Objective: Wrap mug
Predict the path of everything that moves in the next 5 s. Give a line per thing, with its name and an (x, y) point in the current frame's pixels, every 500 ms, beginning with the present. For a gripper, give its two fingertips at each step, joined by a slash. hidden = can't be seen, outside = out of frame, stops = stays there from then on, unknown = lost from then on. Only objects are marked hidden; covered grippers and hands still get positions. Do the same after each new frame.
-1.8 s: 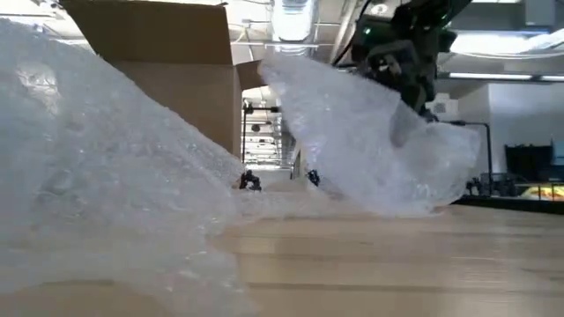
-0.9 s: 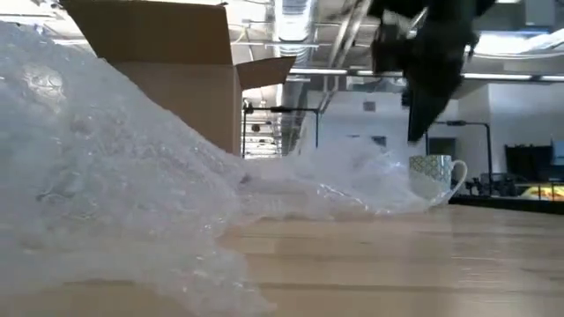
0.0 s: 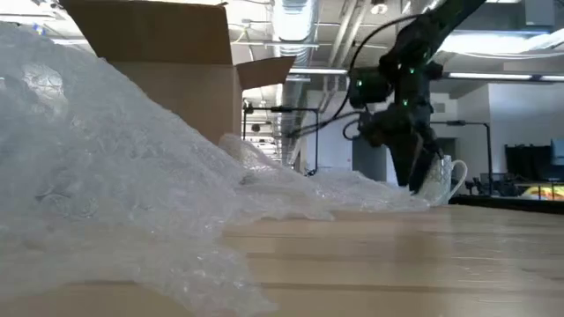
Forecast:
bubble wrap sheet: (330, 188) (330, 188) (333, 185) (445, 187) (458, 220) (458, 222) (453, 224) (448, 228) (454, 231) stops
torn bubble wrap sheet: (106, 178) (106, 178) (106, 178) (106, 180) (106, 180) (106, 180) (108, 184) (114, 190) (122, 192) stops
left gripper: outside outside outside outside outside (395, 80)/(409, 58) (372, 185)/(387, 168) (325, 168)/(325, 160) (332, 80)/(327, 70) outside outside
right gripper: (402, 186)/(414, 194) (401, 196)/(408, 197) (402, 156)/(405, 155) (555, 76)/(561, 76) outside outside outside outside outside (442, 113)/(445, 117) (429, 157)/(432, 160)

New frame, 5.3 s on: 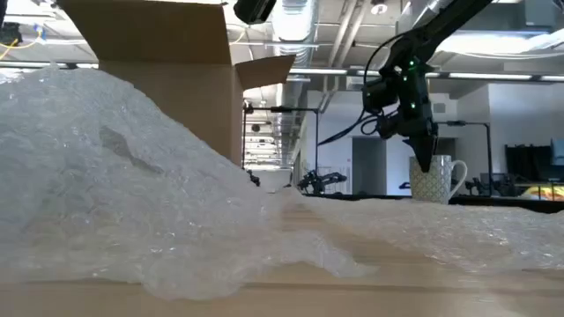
green patterned mug: (434, 179) (455, 135) (444, 138) (432, 142) (434, 151) (434, 161) (434, 167) (434, 167) (434, 167) (434, 168) (430, 168)
bubble wrap sheet: (454, 231) (454, 231) (454, 231) (454, 231) (454, 231) (454, 231) (454, 231) (454, 231) (454, 231) (448, 224) (422, 188)
right gripper: (425, 173)/(427, 171) (451, 125)/(454, 123) (439, 124)/(442, 122) (427, 124)/(430, 121) (430, 132)/(433, 129) (424, 124)/(428, 127) (403, 106)/(408, 114) (370, 100)/(378, 107) (374, 172)/(384, 178) (374, 187)/(381, 187) (377, 117)/(382, 117)

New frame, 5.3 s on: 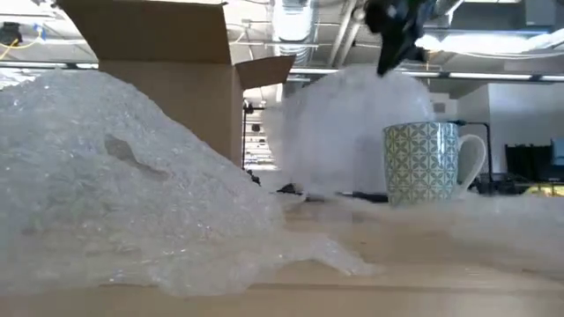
green patterned mug: (427, 169) (427, 169) (427, 169) (427, 169) (427, 169) (427, 169) (427, 170) (437, 171) (442, 172) (453, 169) (458, 167)
bubble wrap sheet: (405, 167) (414, 160) (445, 169) (445, 176) (445, 180) (445, 180) (444, 183) (453, 178) (458, 174) (473, 149) (481, 134)
right gripper: (380, 76)/(383, 75) (458, 70)/(463, 70) (515, 57)/(519, 59) outside outside outside (528, 205)/(541, 204) (526, 143)/(549, 142) (474, 94)/(502, 95) (443, 123)/(458, 123) (443, 147)/(449, 147)

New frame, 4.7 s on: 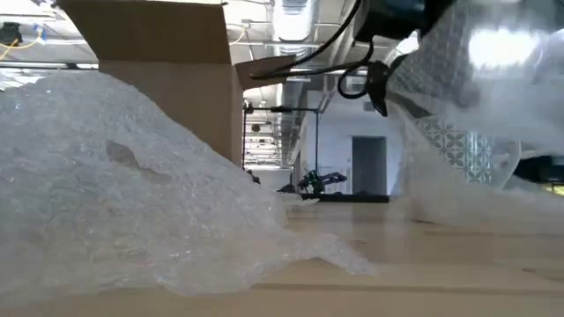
green patterned mug: (460, 167) (456, 167) (453, 167) (453, 167) (452, 167) (441, 166) (435, 165) (434, 164) (432, 164) stops
bubble wrap sheet: (483, 132) (480, 135) (477, 138) (478, 133) (478, 132) (471, 135) (467, 135) (467, 139) (467, 143) (467, 143) (463, 151)
right gripper: (445, 146)/(451, 146) (442, 148)/(448, 148) (438, 151)/(444, 151) (440, 124)/(446, 123) (440, 125)/(445, 124) (422, 132)/(428, 133) (416, 114)/(423, 115) (416, 107)/(423, 106) (412, 97)/(419, 96) (409, 114)/(412, 114) (412, 158)/(417, 157)

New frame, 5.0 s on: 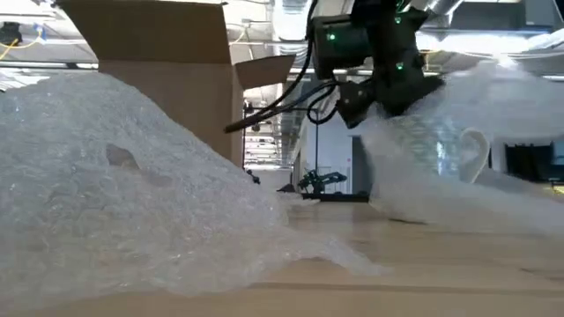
green patterned mug: (428, 163) (375, 155) (389, 171) stops
bubble wrap sheet: (463, 151) (401, 172) (407, 178) (406, 178) (405, 178) (405, 178) (405, 178) (405, 178) (404, 178) (398, 181) (397, 182)
right gripper: (412, 158)/(417, 157) (375, 147)/(380, 146) (381, 162)/(386, 161) (374, 155)/(380, 154) (378, 112)/(389, 115) (369, 117)/(378, 119) (361, 124)/(367, 124) (364, 126)/(371, 126) (366, 128)/(373, 128) (364, 148)/(371, 148) (375, 111)/(380, 111)

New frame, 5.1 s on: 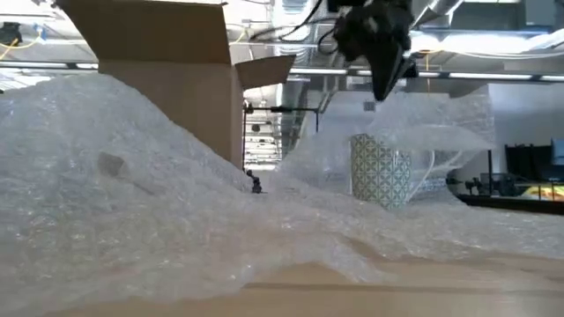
bubble wrap sheet: (397, 182) (397, 183) (398, 186) (396, 186) (394, 188) (393, 189) (390, 187) (389, 187) (388, 189) stops
right gripper: (378, 100)/(382, 100) (429, 89)/(439, 95) (426, 128)/(453, 149) (414, 131)/(436, 149) (395, 129)/(407, 137) (379, 151)/(388, 154) (358, 130)/(363, 129) (428, 94)/(436, 100) (414, 110)/(424, 114) (375, 158)/(381, 158) (369, 90)/(375, 89)

